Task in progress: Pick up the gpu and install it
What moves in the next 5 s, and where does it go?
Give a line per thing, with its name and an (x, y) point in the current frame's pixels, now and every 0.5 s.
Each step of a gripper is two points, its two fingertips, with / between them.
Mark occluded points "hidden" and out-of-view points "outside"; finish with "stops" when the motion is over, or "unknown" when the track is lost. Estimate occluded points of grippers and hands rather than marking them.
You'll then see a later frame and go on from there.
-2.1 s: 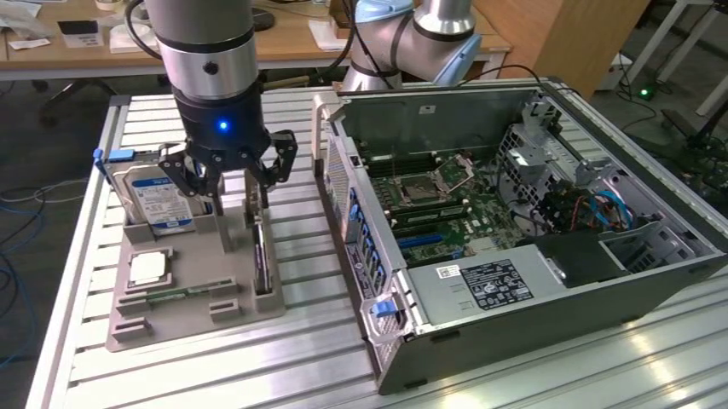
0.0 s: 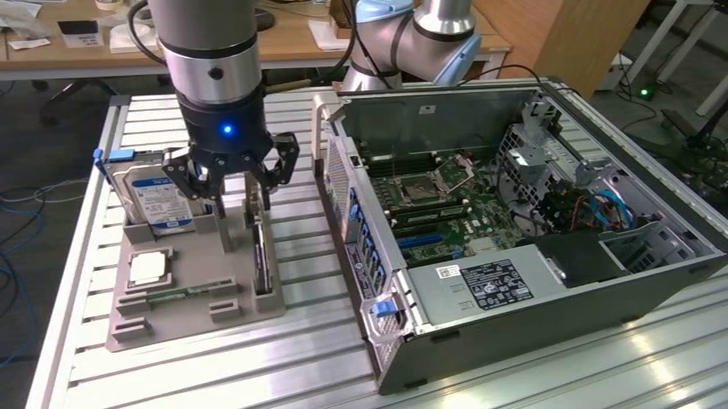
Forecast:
gripper: (263, 207)/(223, 214) (264, 211)/(225, 218) (265, 214)/(225, 221) (268, 216)/(223, 224) (271, 219)/(221, 228) (272, 226)/(223, 235) (273, 230)/(225, 239) (277, 234)/(229, 242) (278, 238)/(231, 246) stops

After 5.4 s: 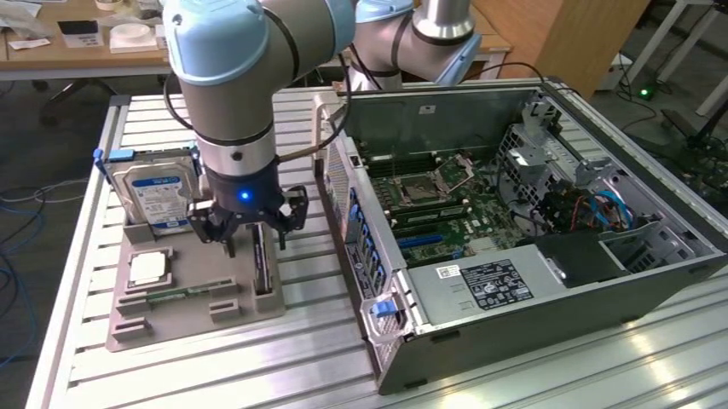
gripper: (279, 246)/(233, 252) (279, 249)/(234, 256) (279, 249)/(234, 256) (275, 251)/(239, 256) (273, 252)/(242, 256) (270, 253)/(245, 256) (271, 253)/(246, 256) stops

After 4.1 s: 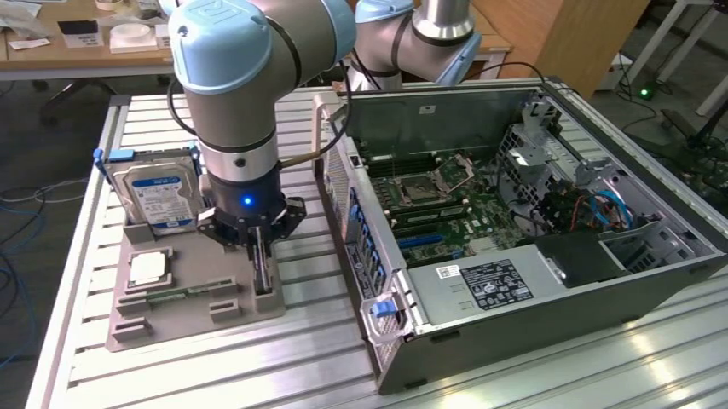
graphics card: (259, 245) (259, 245) (259, 244) (259, 243) (258, 238) (257, 233) (256, 228) (254, 221) (253, 213) (251, 206) (250, 197)
gripper: (265, 254)/(252, 256) (265, 254)/(252, 256) (265, 254)/(252, 256) (265, 251)/(252, 253) (264, 245)/(250, 247) (263, 239)/(249, 241) (262, 231)/(248, 233) (261, 223)/(246, 225) (260, 214)/(245, 216) (259, 205)/(243, 207) (258, 196)/(242, 198)

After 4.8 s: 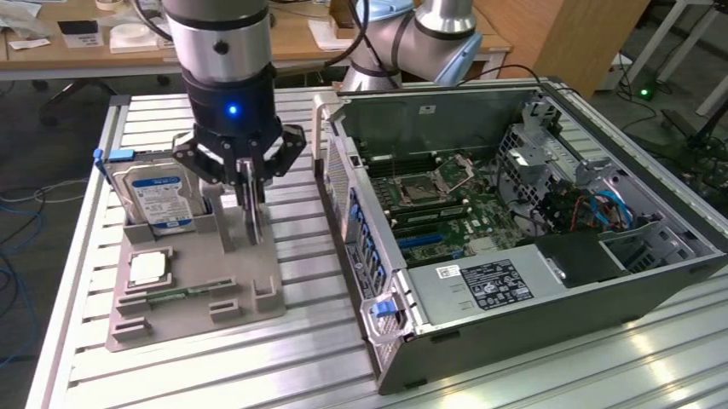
graphics card: (250, 201) (248, 190) (247, 180) (245, 169) (243, 157) (242, 145) (240, 140) (242, 137) (246, 136) (252, 136) (259, 135)
gripper: (258, 200)/(242, 202) (257, 190)/(241, 192) (256, 180)/(239, 182) (255, 171)/(237, 173) (253, 161)/(236, 163) (252, 151)/(234, 152) (251, 143)/(233, 144) (251, 143)/(233, 144) (255, 143)/(236, 144) (263, 142)/(245, 143) (271, 141)/(253, 142)

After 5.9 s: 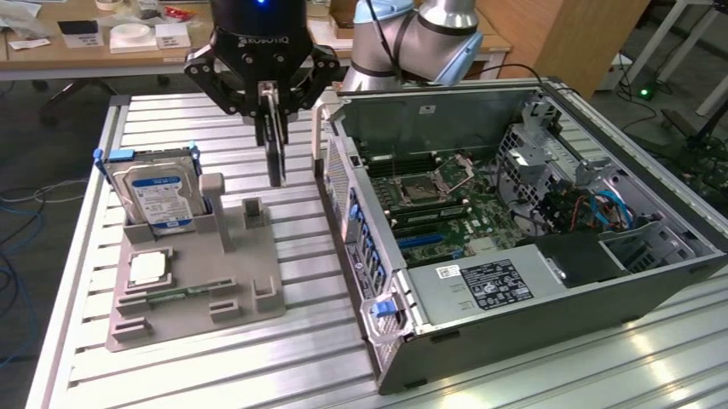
graphics card: (272, 134) (279, 133) (289, 132) (300, 132) (313, 130) (324, 129) (336, 128) (348, 127) (361, 126) (374, 125) (387, 124)
gripper: (280, 142)/(262, 143) (285, 141)/(268, 142) (294, 140)/(277, 142) (305, 139)/(287, 141) (315, 138)/(299, 140) (326, 137)/(309, 139) (336, 137)/(319, 138) (347, 136)/(331, 137) (358, 134)/(342, 136) (369, 133)/(354, 134) (381, 132)/(365, 133)

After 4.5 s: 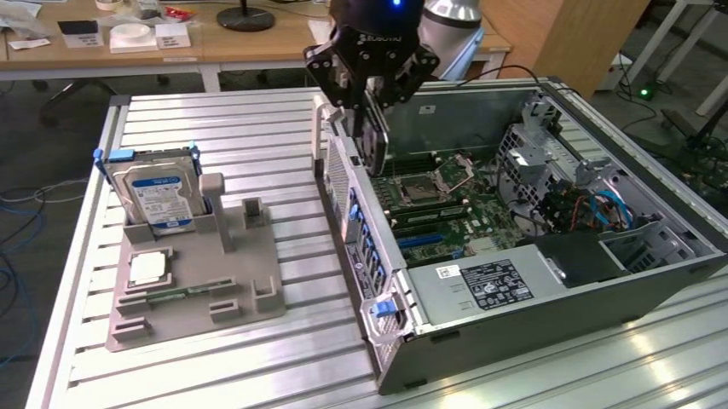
graphics card: (374, 125) (387, 124) (399, 123) (411, 122) (423, 121) (436, 120) (449, 119) (461, 118) (474, 117) (483, 117) (489, 116)
gripper: (369, 133)/(354, 134) (381, 132)/(365, 133) (392, 131)/(377, 132) (405, 130)/(390, 131) (417, 129)/(402, 130) (429, 128)/(414, 129) (440, 127)/(426, 128) (452, 126)/(438, 127) (465, 125)/(451, 126) (476, 124)/(463, 125) (480, 123)/(467, 124)

